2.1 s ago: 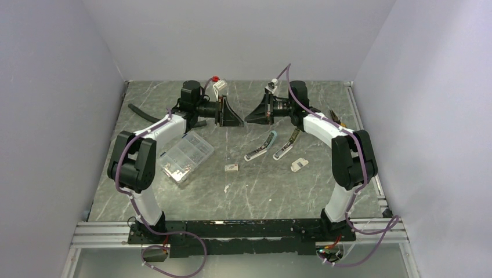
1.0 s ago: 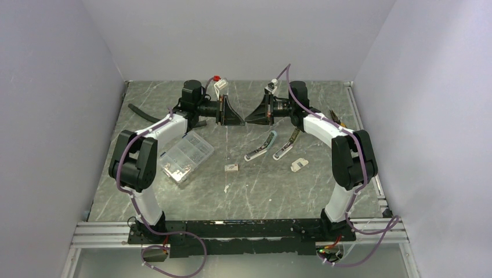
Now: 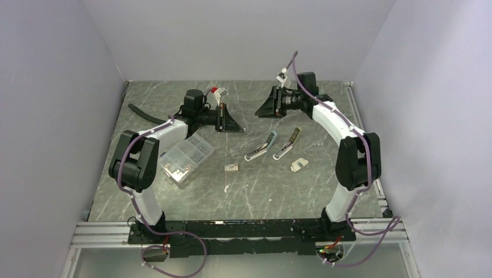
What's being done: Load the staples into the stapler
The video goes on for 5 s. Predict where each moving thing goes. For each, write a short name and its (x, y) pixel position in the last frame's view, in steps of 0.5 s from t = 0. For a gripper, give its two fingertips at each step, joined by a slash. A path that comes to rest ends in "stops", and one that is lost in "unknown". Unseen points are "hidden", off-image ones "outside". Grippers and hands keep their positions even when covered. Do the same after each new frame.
strip of staples: (244, 130) (245, 134) (247, 135) (246, 136) (246, 141) (248, 147) (250, 151) (250, 152) (248, 153) stops
robot's left gripper: (243, 131)/(243, 131) (244, 139)/(244, 139) (246, 136)/(246, 136) (245, 134)/(245, 134) (245, 139)/(245, 139) (248, 149)/(248, 149) (250, 149)/(250, 149) (249, 151)/(249, 151) stops
robot's right gripper: (255, 114)/(258, 116) (275, 125)/(278, 123) (279, 128)/(281, 128) (279, 131)/(281, 130) (275, 133)/(280, 131) (271, 140)/(277, 138) (270, 140)/(277, 136) (268, 140)/(275, 137) (267, 145)/(273, 142) stops

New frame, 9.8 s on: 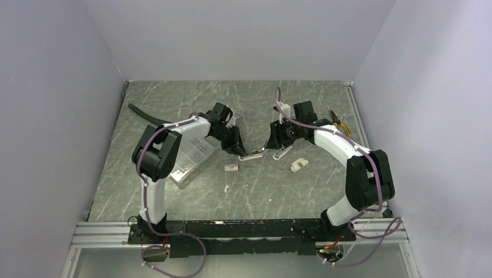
strip of staples: (245, 154) hidden hidden hidden hidden hidden hidden (250, 137) stops
robot's left gripper: (243, 155)/(246, 154) (242, 155)/(249, 152) (242, 155)/(249, 153) (240, 157)/(251, 152) (240, 156)/(257, 148) (243, 151)/(259, 145) (244, 138)/(254, 139) (245, 133)/(251, 135) stops
robot's right gripper: (267, 146)/(273, 143) (267, 147)/(274, 143) (268, 147)/(274, 143) (268, 146)/(275, 142) (268, 144)/(275, 141) (269, 136)/(275, 131) (260, 128)/(265, 125) (254, 132)/(257, 130) (249, 134)/(252, 134) (246, 131)/(249, 131) (246, 131)/(248, 131)

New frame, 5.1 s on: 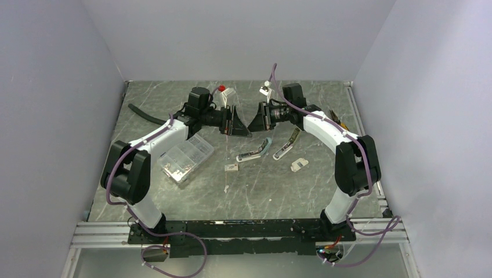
strip of staples: (249, 134) (249, 134) (249, 135) (247, 135) (248, 138) (246, 142) (242, 146) (238, 150) (238, 157) stops
robot's left gripper: (246, 133)/(252, 135) (246, 134)/(252, 135) (246, 134)/(252, 135) (244, 135)/(251, 137) (228, 132)/(236, 132) (223, 130)/(232, 129) (222, 130)/(231, 129) (211, 127)/(222, 123) (206, 125)/(216, 120) stops
robot's right gripper: (246, 130)/(248, 130) (245, 131)/(247, 131) (246, 131)/(246, 131) (245, 130)/(245, 130) (248, 134)/(249, 134) (245, 145)/(246, 145) (242, 147)/(243, 147) (238, 148)/(239, 148) (238, 157)/(239, 156) stops

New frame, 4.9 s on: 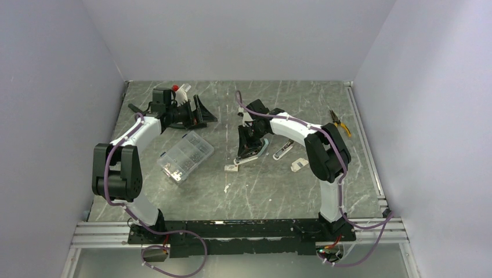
robot's left gripper: (206, 125)/(217, 119) (207, 126)/(217, 120) (207, 126)/(217, 120) (207, 126)/(217, 120) (207, 126)/(217, 120) (207, 126)/(217, 119) (208, 128)/(218, 125) (211, 130)/(220, 131) (222, 135)/(230, 144) stops
robot's right gripper: (239, 155)/(240, 155) (239, 155)/(240, 155) (239, 156)/(240, 156) (239, 157)/(240, 157) (239, 157)/(241, 157) (239, 157)/(242, 156) (236, 147)/(240, 145) (257, 143)/(269, 134) (262, 146)/(273, 139) (262, 146)/(266, 144) (264, 147)/(268, 143)

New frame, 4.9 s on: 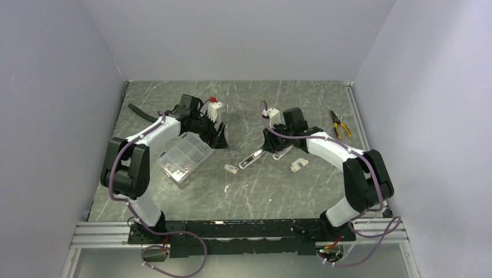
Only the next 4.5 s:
light blue stapler: (255, 156) (257, 150) (255, 148) (257, 143) (254, 148) (249, 150) (249, 150) (248, 150) (248, 148) (248, 146)
robot's left gripper: (219, 137)/(228, 147) (221, 137)/(230, 147) (220, 137)/(230, 146) (215, 136)/(226, 145) (211, 134)/(223, 143) (206, 133)/(219, 141) (202, 131)/(215, 137) (201, 127)/(213, 133) (195, 128)/(208, 132) (201, 128)/(211, 130)
robot's right gripper: (264, 148)/(267, 145) (266, 142)/(270, 138) (263, 140)/(267, 136) (261, 140)/(264, 136) (257, 141)/(261, 136) (248, 143)/(257, 133) (248, 150)/(255, 134) (249, 151)/(250, 134) (248, 158)/(249, 148) (250, 156)/(251, 151)

